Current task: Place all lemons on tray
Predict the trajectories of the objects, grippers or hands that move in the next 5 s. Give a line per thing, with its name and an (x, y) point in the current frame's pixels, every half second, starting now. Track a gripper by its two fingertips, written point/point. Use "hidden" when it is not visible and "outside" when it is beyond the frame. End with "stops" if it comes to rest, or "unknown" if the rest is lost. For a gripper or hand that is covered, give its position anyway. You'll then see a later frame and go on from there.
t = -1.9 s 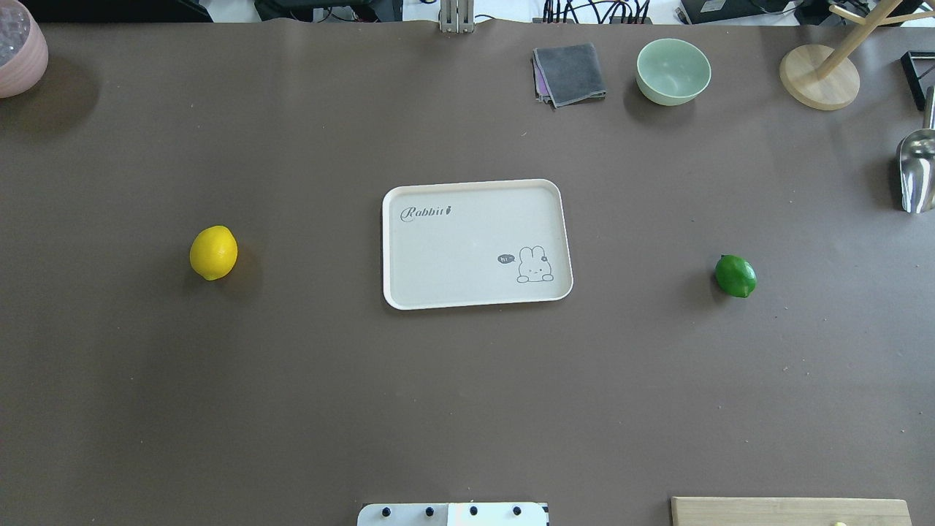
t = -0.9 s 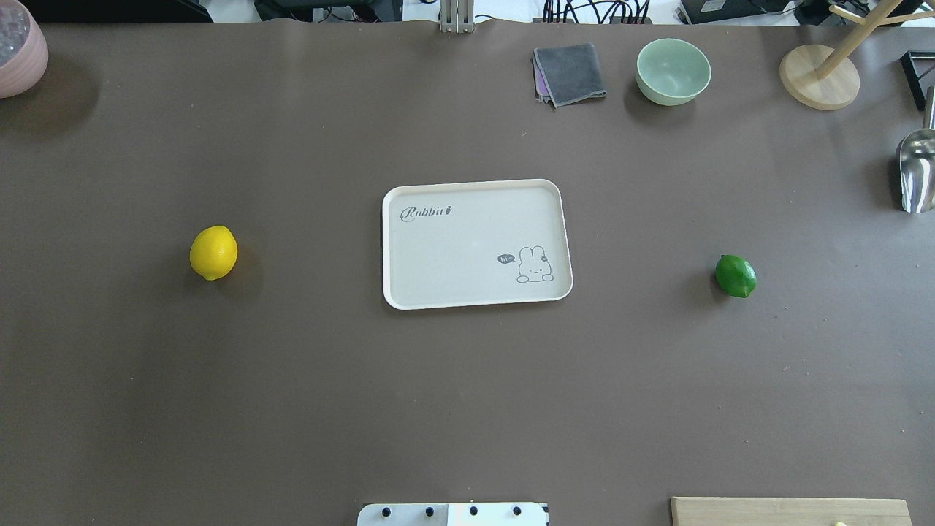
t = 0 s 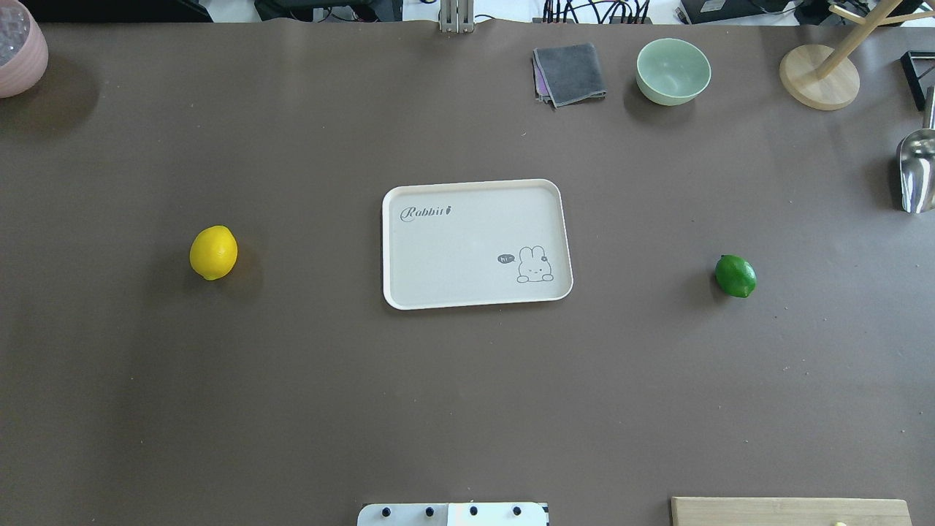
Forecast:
yellow lemon: (213, 253) (213, 253) (213, 253) (213, 253) (213, 253) (213, 253) (213, 253) (222, 253) (252, 241) (316, 229) (377, 218)
robot's left gripper: outside outside (49, 184)/(101, 181) (136, 211)/(190, 208) (183, 249)/(236, 250) (186, 262)/(238, 266) (191, 259)/(242, 266) (210, 257)/(245, 262) (236, 248)/(273, 248) (313, 242)/(349, 235) (361, 231)/(396, 219)
robot's right gripper: outside outside (891, 223)/outside (814, 215)/(870, 224) (798, 220)/(855, 229) stops

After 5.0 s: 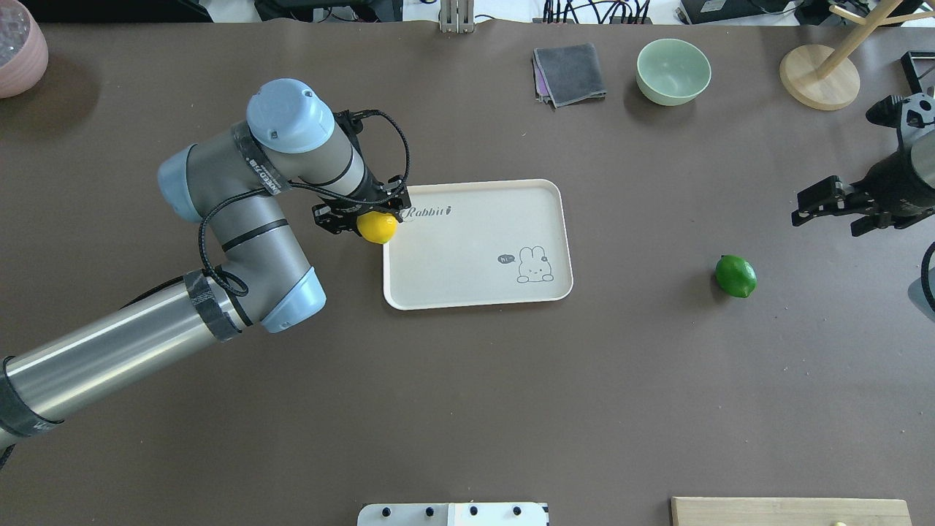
yellow lemon: (377, 218) (400, 228) (400, 237) stops
green lime: (735, 276) (735, 276) (735, 276) (735, 276) (735, 276) (735, 276) (735, 276) (735, 276) (710, 267) (685, 258) (623, 248)
robot's left gripper: (361, 231)/(396, 219) (386, 242)/(421, 229) (378, 243)/(427, 225) (314, 190)/(364, 173) (188, 163)/(239, 158) (125, 169)/(175, 174) (119, 174)/(169, 179) stops
robot's right gripper: (795, 221)/(852, 230) (794, 221)/(851, 229) (793, 220)/(850, 228) (791, 220)/(848, 228) (764, 234)/(820, 239) (704, 268)/(756, 259) (713, 284)/(759, 266) (726, 291)/(769, 274) (727, 293)/(757, 283) (694, 281)/(722, 275) (609, 257)/(638, 260)

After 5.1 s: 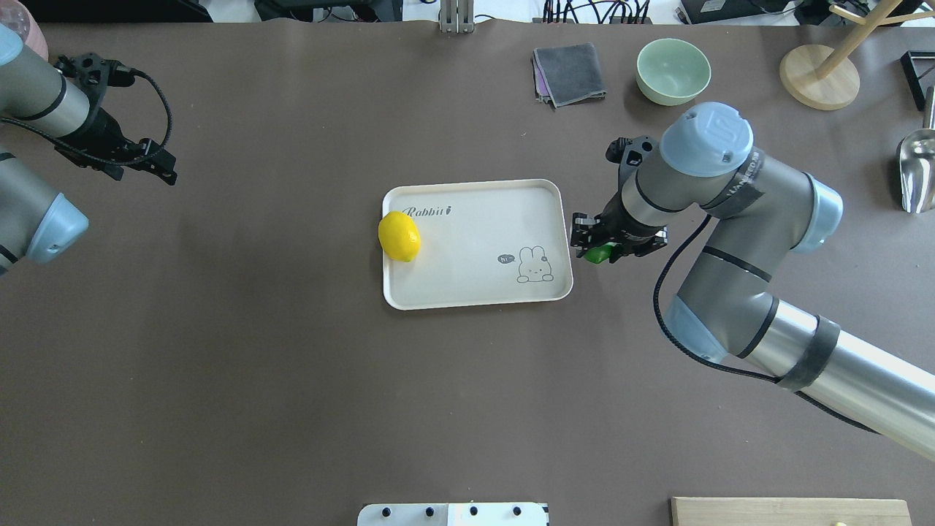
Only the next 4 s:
green lime: (598, 245) (553, 244) stops
robot's left gripper: (122, 175)/(171, 180) (121, 176)/(170, 181) (120, 176)/(169, 181) (77, 152)/(128, 157) outside/(4, 114) outside outside outside outside
robot's right gripper: (581, 255)/(610, 259) (537, 252)/(568, 258) (580, 206)/(631, 221) (737, 154)/(789, 165) (904, 161)/outside outside outside outside outside

